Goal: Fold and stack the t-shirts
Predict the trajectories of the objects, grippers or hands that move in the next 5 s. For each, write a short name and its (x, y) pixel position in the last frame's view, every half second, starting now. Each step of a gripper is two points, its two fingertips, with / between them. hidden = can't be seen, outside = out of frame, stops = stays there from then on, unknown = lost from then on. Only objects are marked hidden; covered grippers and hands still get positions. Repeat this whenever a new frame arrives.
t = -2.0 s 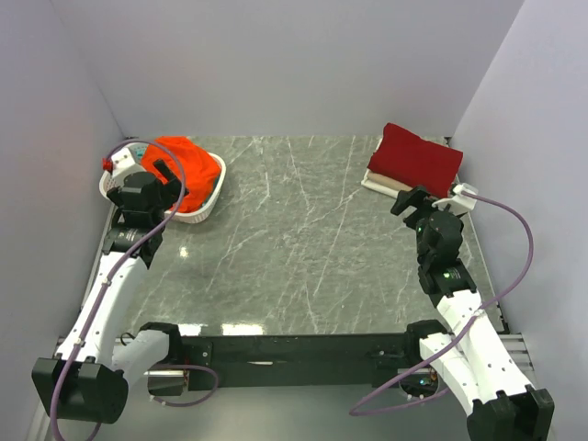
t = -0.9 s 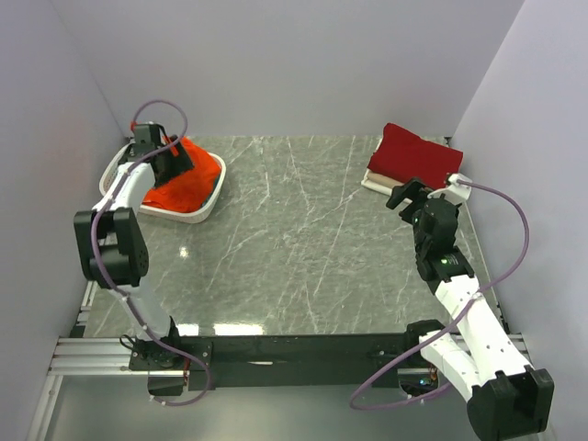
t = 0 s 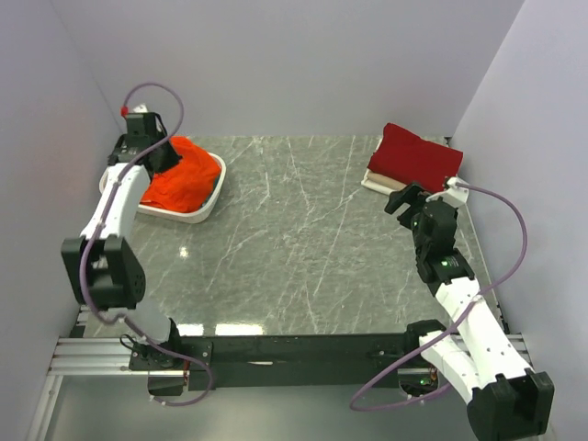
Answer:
orange t-shirt: (179, 173) (179, 175) (176, 176) (176, 177) (179, 175) (190, 148) (223, 131) (268, 189) (310, 243) stops
robot's left gripper: (176, 160)/(176, 160) (179, 167)/(187, 162) (175, 185)/(196, 175) (186, 189)/(187, 188) (182, 169)/(182, 169) (170, 100)/(170, 100) (215, 56)/(215, 56) (230, 152)/(249, 141) (222, 227)/(245, 219) (240, 239)/(261, 231) (252, 240)/(272, 232)
robot's right gripper: (393, 193)/(417, 206) (381, 196)/(405, 207) (384, 193)/(408, 206) (383, 197)/(406, 209) (386, 196)/(409, 209) (383, 178)/(407, 190) (384, 180)/(408, 192) (382, 190)/(404, 201) (356, 229)/(376, 238) (350, 256)/(369, 266) (355, 269)/(373, 280)

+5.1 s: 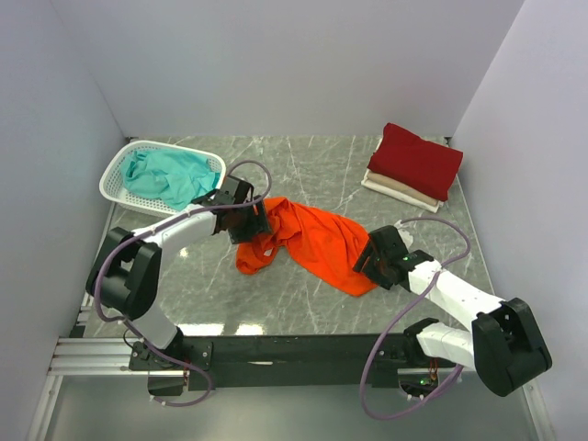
orange t-shirt: (310, 243) (310, 243) (309, 242) (307, 237) (311, 205) (300, 217) (296, 242) stops
robot's left gripper: (252, 240)/(272, 232) (260, 239)/(274, 234) (266, 238)/(270, 236) (250, 210)/(250, 210) (187, 155)/(187, 155) (181, 149)/(181, 149) (213, 175)/(235, 165) (244, 230)/(256, 226) (247, 239)/(256, 236) (250, 240)/(255, 238) (252, 237)/(253, 237)
robot's right gripper: (355, 269)/(373, 280) (361, 273)/(379, 285) (363, 278)/(381, 288) (373, 259)/(373, 259) (432, 192)/(432, 192) (446, 191)/(446, 191) (400, 208)/(423, 222) (391, 215)/(411, 228) (388, 220)/(408, 233) stops

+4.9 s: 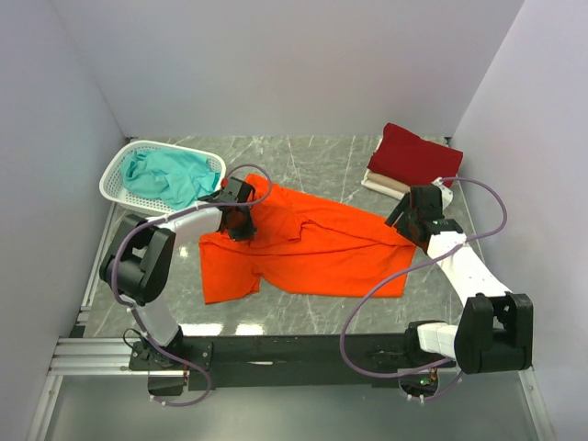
orange t-shirt: (296, 244) (296, 244) (296, 244) (296, 245) (294, 246) (290, 246) (288, 246) (288, 246) (288, 246) (290, 245) (296, 210)
robot's left gripper: (252, 238)/(253, 238) (253, 237)/(253, 237) (244, 216)/(244, 216) (227, 208)/(227, 208) (206, 200)/(206, 200) (207, 205)/(207, 205) (207, 206)/(207, 206) (207, 206)/(207, 206) (207, 206)/(207, 206) (208, 194)/(208, 194) (180, 109)/(180, 109)
robot's right gripper: (391, 221)/(411, 235) (400, 222)/(419, 237) (405, 233)/(421, 246) (406, 232)/(407, 232) (405, 218)/(416, 226) (379, 239)/(389, 246) (374, 239)/(383, 244) (372, 238)/(380, 242) (374, 240)/(375, 241) (381, 218)/(381, 218) (423, 161)/(423, 161)

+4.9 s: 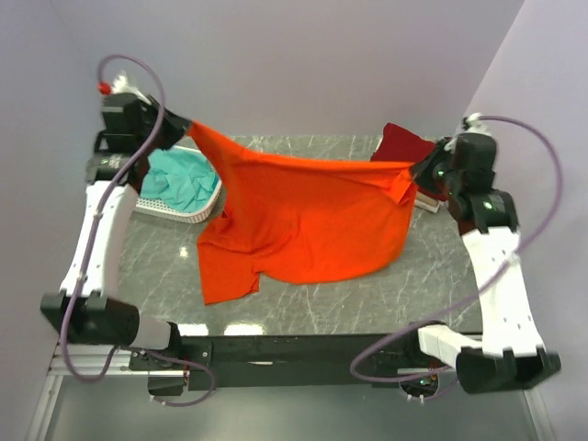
orange t-shirt: (299, 217) (275, 162) (294, 212) (322, 135) (297, 165) (302, 224) (308, 226) stops
robot's left gripper: (189, 121)/(189, 121) (98, 70)/(98, 70) (194, 72)/(194, 72) (173, 57)/(173, 57) (90, 36)/(90, 36) (241, 103)/(252, 96) (263, 159)/(284, 148) (248, 207)/(270, 196) (246, 215)/(268, 203) (244, 214)/(265, 201) (241, 218)/(262, 205)
robot's right gripper: (413, 168)/(413, 168) (503, 159)/(503, 159) (446, 135)/(446, 135) (467, 131)/(467, 131) (529, 133)/(529, 133) (431, 155)/(436, 158) (404, 175)/(424, 188) (398, 215)/(413, 227) (397, 236)/(408, 243) (400, 240)/(406, 244) (404, 244)/(404, 244)

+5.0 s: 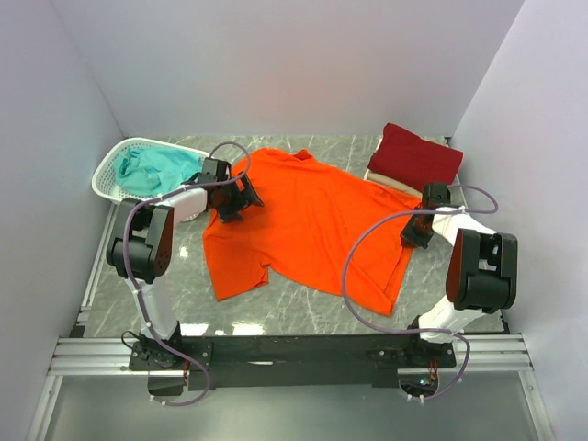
orange t-shirt: (308, 226) (310, 226) (312, 225) (315, 224) (316, 224) (316, 224) (317, 223) (320, 220) stops
robot's left gripper: (241, 218)/(262, 205) (243, 216)/(263, 203) (242, 216)/(262, 203) (243, 212)/(264, 200) (246, 200)/(269, 190) (232, 216)/(257, 206) (238, 224)/(262, 215) (246, 210)/(269, 201) (229, 224)/(253, 215) (212, 255)/(229, 247) (214, 261)/(224, 256)
robot's right gripper: (404, 244)/(404, 244) (411, 243)/(411, 243) (424, 236)/(424, 236) (431, 238)/(431, 238) (418, 214)/(432, 224) (333, 221)/(347, 226) (331, 238)/(345, 243) (342, 226)/(355, 233) (343, 223)/(357, 229) (348, 218)/(361, 225) (350, 229)/(364, 235)

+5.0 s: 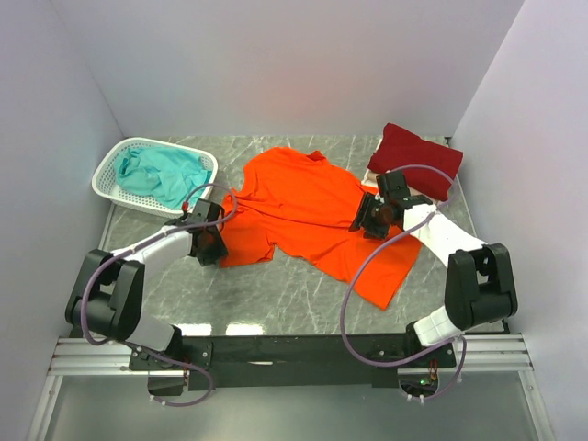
orange t-shirt: (322, 219) (322, 219) (321, 219) (319, 220) (318, 221) (316, 222) (316, 222) (316, 222) (315, 223) (309, 229) (310, 232)
robot's left gripper: (214, 261)/(224, 257) (224, 260)/(224, 260) (217, 246)/(217, 246) (206, 244)/(206, 244) (198, 238)/(198, 238) (193, 237)/(193, 237) (193, 238)/(193, 238) (194, 237)/(194, 237) (194, 241)/(194, 241) (189, 248)/(189, 248) (201, 238)/(201, 238)
robot's right gripper: (350, 229)/(364, 236) (353, 239)/(367, 245) (361, 276)/(374, 282) (375, 299)/(387, 305) (374, 308)/(385, 313) (371, 312)/(382, 317) (371, 314)/(381, 319) (373, 318)/(376, 319) (376, 311)/(376, 311) (381, 316)/(381, 316) (375, 313)/(375, 313)

